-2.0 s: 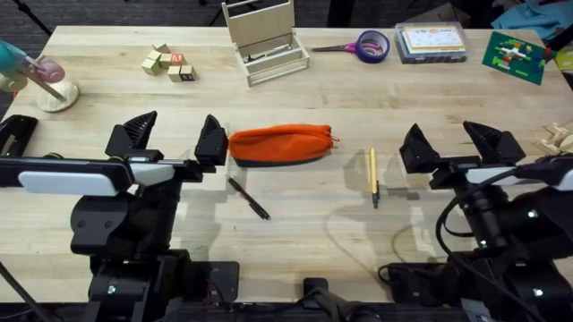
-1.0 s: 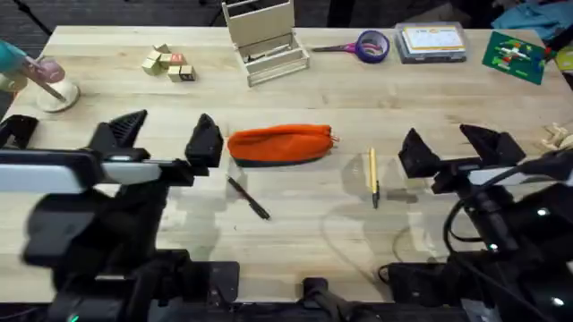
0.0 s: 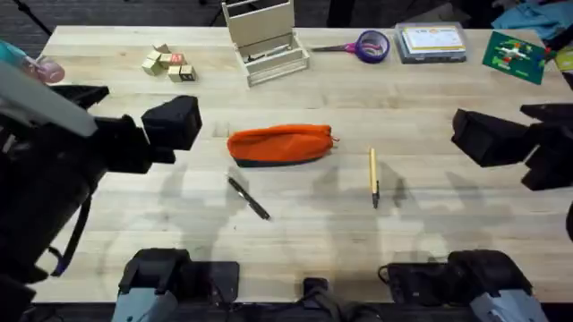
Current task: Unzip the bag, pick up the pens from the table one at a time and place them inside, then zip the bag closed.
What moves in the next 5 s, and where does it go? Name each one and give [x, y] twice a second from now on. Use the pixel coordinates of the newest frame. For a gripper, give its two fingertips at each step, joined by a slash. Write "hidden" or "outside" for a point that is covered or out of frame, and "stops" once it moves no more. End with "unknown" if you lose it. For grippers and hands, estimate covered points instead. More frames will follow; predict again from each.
robot's left gripper: [107, 86]/[178, 91] [116, 87]/[185, 96] [176, 102]/[225, 133] [188, 107]/[229, 147] [203, 106]/[231, 150] [194, 106]/[220, 147] [198, 98]/[222, 139] [208, 96]/[227, 141] [222, 103]/[234, 147] [223, 106]/[235, 149] [226, 110]/[237, 150]

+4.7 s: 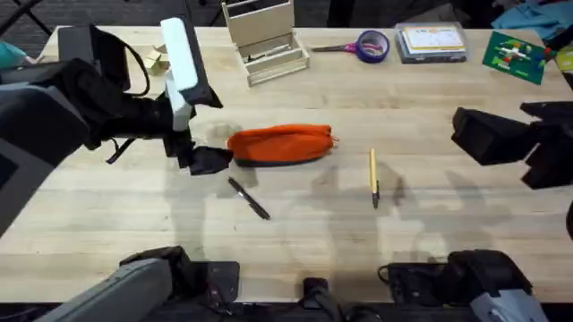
robot's left gripper: [223, 106]/[235, 149] [231, 108]/[241, 148] [238, 115]/[247, 152] [243, 137]/[243, 137] stops
robot's right gripper: [463, 105]/[527, 102] [463, 105]/[527, 102] [463, 105]/[527, 102] [463, 105]/[527, 102] [451, 107]/[508, 103] [412, 96]/[454, 97] [374, 103]/[403, 113] [348, 117]/[368, 132] [342, 117]/[356, 135] [344, 120]/[362, 141] [341, 126]/[362, 142]

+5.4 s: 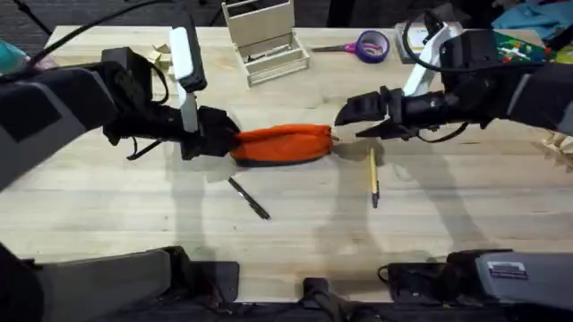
robot's right gripper: [337, 120]/[357, 132] [324, 131]/[343, 142] [327, 131]/[335, 136] [329, 134]/[329, 134] [330, 132]/[330, 132] [336, 112]/[336, 112] [344, 106]/[344, 106] [335, 103]/[354, 112] [363, 104]/[377, 120] [374, 112]/[388, 127] [374, 113]/[388, 126]

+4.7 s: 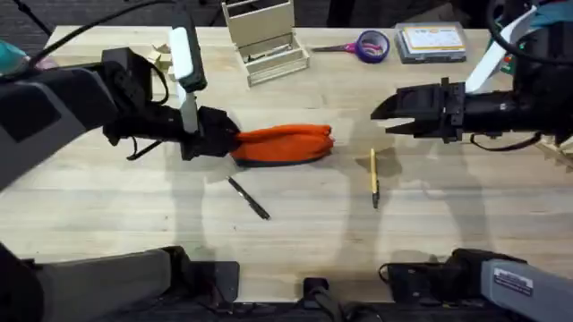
robot's right gripper: [374, 112]/[388, 126] [373, 114]/[388, 126] [366, 122]/[380, 137] [366, 122]/[379, 137] [361, 120]/[375, 132] [344, 130]/[359, 141] [328, 127]/[344, 137] [320, 130]/[336, 140] [316, 133]/[329, 140] [319, 132]/[324, 135] [320, 133]/[321, 134]

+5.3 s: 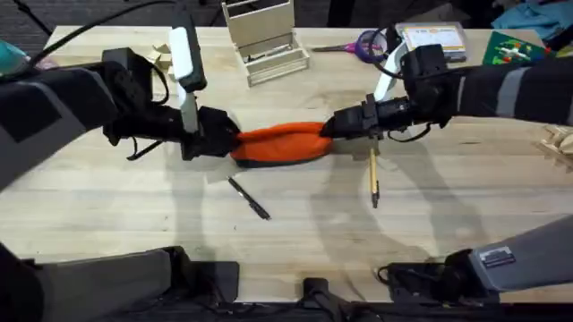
robot's right gripper: [322, 132]/[322, 132] [324, 129]/[324, 129] [327, 122]/[327, 122] [318, 107]/[318, 107] [293, 116]/[293, 116] [297, 112]/[298, 112] [335, 106]/[359, 115] [355, 109]/[377, 123] [355, 116]/[377, 126] [355, 118]/[377, 128] [350, 126]/[371, 137]

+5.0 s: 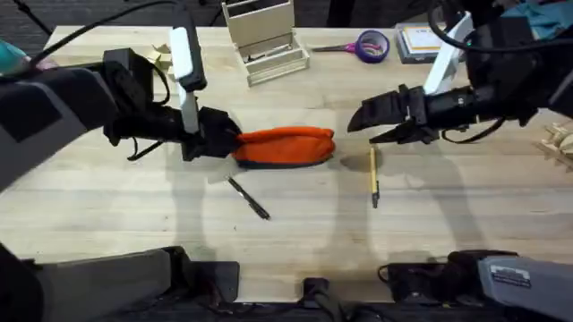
robot's right gripper: [350, 126]/[371, 137] [343, 124]/[361, 138] [333, 127]/[350, 140] [322, 132]/[340, 143] [316, 132]/[334, 143] [320, 136]/[325, 140] [325, 125]/[325, 125] [335, 116]/[335, 117] [343, 108]/[343, 108] [351, 101]/[351, 102] [358, 90]/[374, 104]

